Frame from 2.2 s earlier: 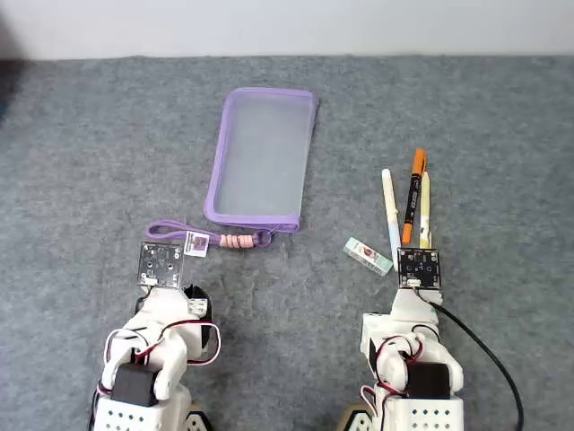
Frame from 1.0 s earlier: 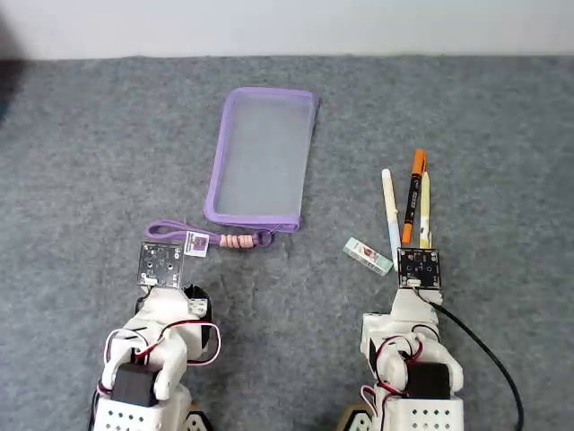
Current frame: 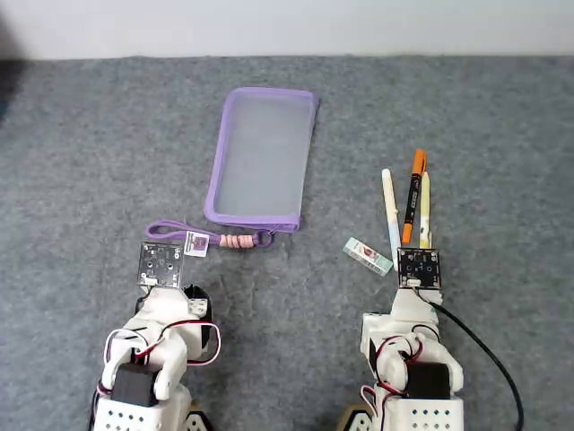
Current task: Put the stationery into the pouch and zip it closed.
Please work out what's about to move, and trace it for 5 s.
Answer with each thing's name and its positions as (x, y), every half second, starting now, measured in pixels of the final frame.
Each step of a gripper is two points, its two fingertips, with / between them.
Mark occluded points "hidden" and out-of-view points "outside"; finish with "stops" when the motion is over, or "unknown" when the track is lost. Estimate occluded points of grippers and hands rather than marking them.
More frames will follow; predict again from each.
purple mesh zipper pouch: (263, 160) (263, 160) (263, 160) (263, 160) (263, 159) (264, 157) (270, 166) (287, 184) stops
right gripper: (397, 312)/(405, 312) (397, 312)/(405, 312) (347, 277)/(354, 274) (280, 234)/(291, 229) (255, 226)/(267, 221) (239, 226)/(252, 221) (267, 250)/(277, 246) (335, 259)/(347, 254) (331, 250)/(354, 242) (315, 271)/(348, 258) (318, 270)/(347, 259)

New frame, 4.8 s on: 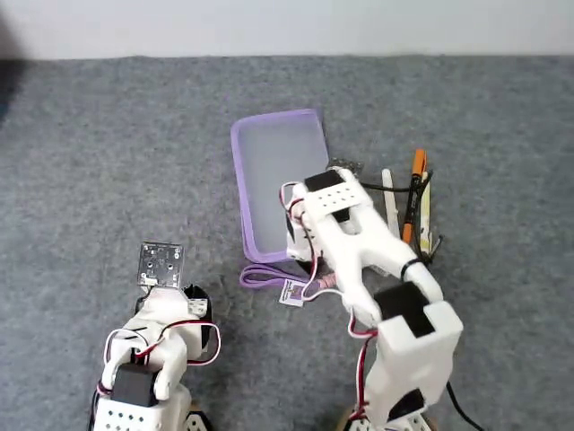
purple mesh zipper pouch: (287, 185) (286, 184) (286, 183) (286, 184) (285, 183) (283, 181) (287, 171) (297, 157) (274, 170) (256, 210) (251, 233)
left gripper: (182, 289)/(190, 286) (182, 289)/(190, 286) (182, 289)/(190, 286) (182, 289)/(190, 286) (187, 290)/(195, 288) (199, 293)/(207, 292) (175, 267)/(186, 266) (129, 223)/(144, 221) (115, 218)/(132, 216) (113, 242)/(149, 241) (116, 256)/(172, 258)
right gripper: (313, 269)/(347, 257) (325, 272)/(346, 263) (331, 270)/(345, 262) (331, 264)/(344, 257) (331, 254)/(343, 248) (330, 238)/(341, 233) (324, 173)/(334, 167) (315, 75)/(323, 67) (269, 93)/(278, 85) (241, 188)/(250, 180) (234, 252)/(242, 243)

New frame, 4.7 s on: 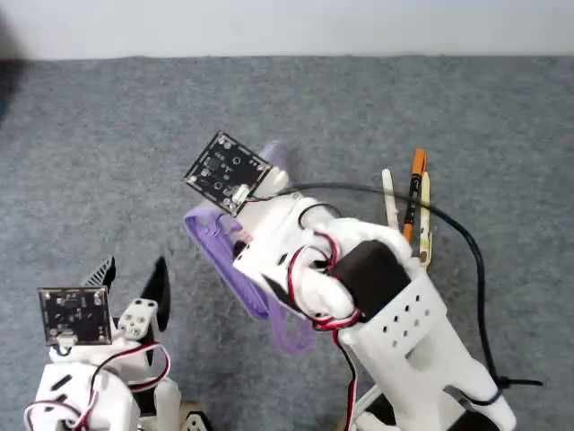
purple mesh zipper pouch: (253, 232) (250, 234) (253, 232) (258, 226) (274, 226) (266, 230) (258, 233) (263, 235) (260, 231) (253, 229) (236, 246)
left gripper: (113, 257)/(162, 257) (117, 255)/(178, 259) (127, 245)/(190, 256) (141, 231)/(199, 251) (181, 242)/(228, 268) (183, 243)/(209, 257) (184, 243)/(191, 246) (185, 244)/(203, 253) (189, 238)/(204, 254) (190, 235)/(200, 256) (170, 258)/(179, 268)
right gripper: (237, 239)/(245, 230) (232, 260)/(240, 251) (229, 274)/(237, 265) (226, 284)/(234, 275) (235, 295)/(243, 286) (274, 294)/(283, 285) (313, 293)/(323, 284) (314, 291)/(324, 282) (315, 290)/(325, 282) (317, 288)/(329, 278) (331, 273)/(364, 258)

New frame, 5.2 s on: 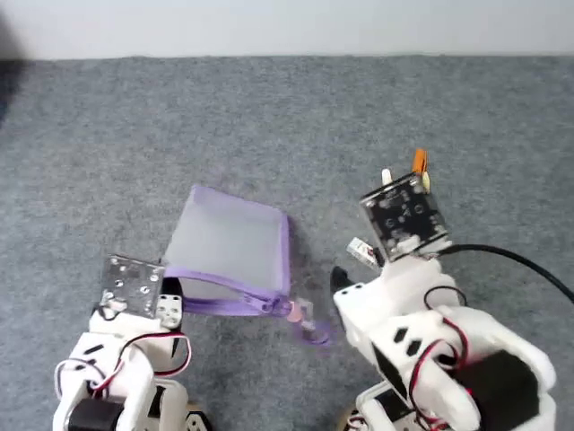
purple mesh zipper pouch: (230, 253) (224, 247) (218, 240) (217, 244) (217, 246) (217, 246) (216, 235) (247, 215) (251, 205) (255, 199) (257, 197)
eraser in printed sleeve: (370, 257) (370, 257) (370, 257) (370, 257) hidden (369, 254) hidden (255, 160) (238, 174) (227, 186) (223, 191)
left gripper: (161, 267)/(170, 273) (157, 268)/(166, 273) (153, 270)/(162, 273) (151, 268)/(161, 273) (151, 267)/(161, 273) (151, 267)/(161, 273) (150, 251)/(159, 253) (192, 215)/(199, 219) (195, 204)/(202, 207) (197, 197)/(205, 200) (197, 196)/(205, 200)
right gripper: (337, 268)/(378, 251) (345, 260)/(382, 244) (352, 252)/(387, 237) (352, 258)/(383, 241) (357, 264)/(377, 248) (360, 260)/(373, 246) (351, 226)/(368, 215) (233, 154)/(258, 141) (219, 168)/(243, 154) (223, 180)/(251, 162) (283, 190)/(322, 177)

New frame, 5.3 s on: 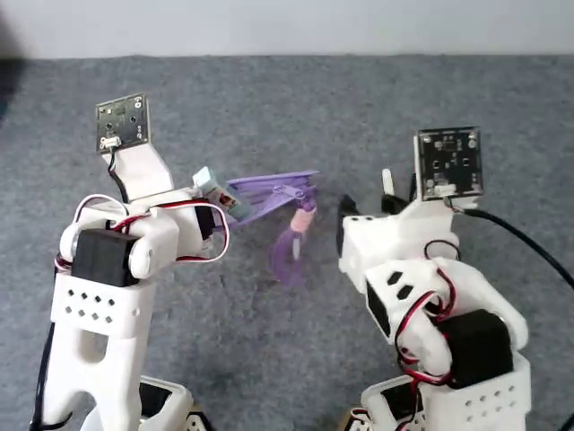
green and white glue stick: hidden (421, 292) (421, 292) hidden (421, 292) (421, 292) (421, 292) (414, 293) (409, 289) (361, 245) (293, 186)
right gripper: (345, 197)/(386, 198) (265, 207)/(273, 202) (252, 214)/(259, 209) (306, 229)/(312, 224) (379, 250)/(396, 248) (401, 266)/(428, 265) (400, 276)/(432, 275) (398, 281)/(424, 278) (397, 275)/(417, 270) (345, 235)/(370, 225) (275, 181)/(307, 166)

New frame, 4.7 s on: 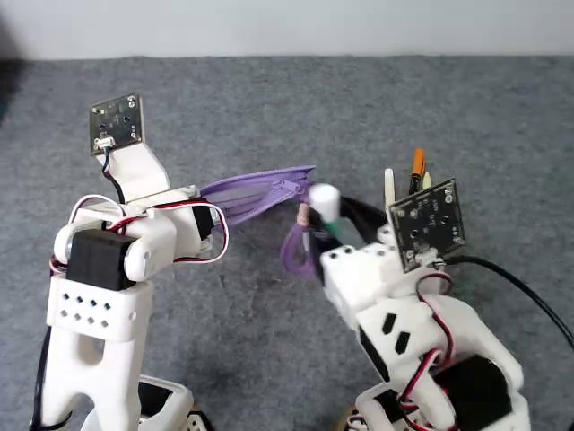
green and white glue stick: (328, 217) (270, 164) (232, 164) (253, 199) (240, 203) stops
pale yellow pen: (425, 222) (425, 222) (425, 222) (425, 222) (425, 222) (425, 222) (423, 222) (422, 222) (430, 198) (411, 192) (335, 189)
right gripper: (310, 212)/(339, 198) (252, 160)/(285, 144) (214, 162)/(241, 145) (245, 171)/(279, 149) (344, 184)/(382, 175) (416, 213)/(444, 214) (417, 207)/(438, 209) (419, 202)/(431, 204) (426, 175)/(437, 177) (408, 162)/(420, 163) (329, 162)/(343, 159)

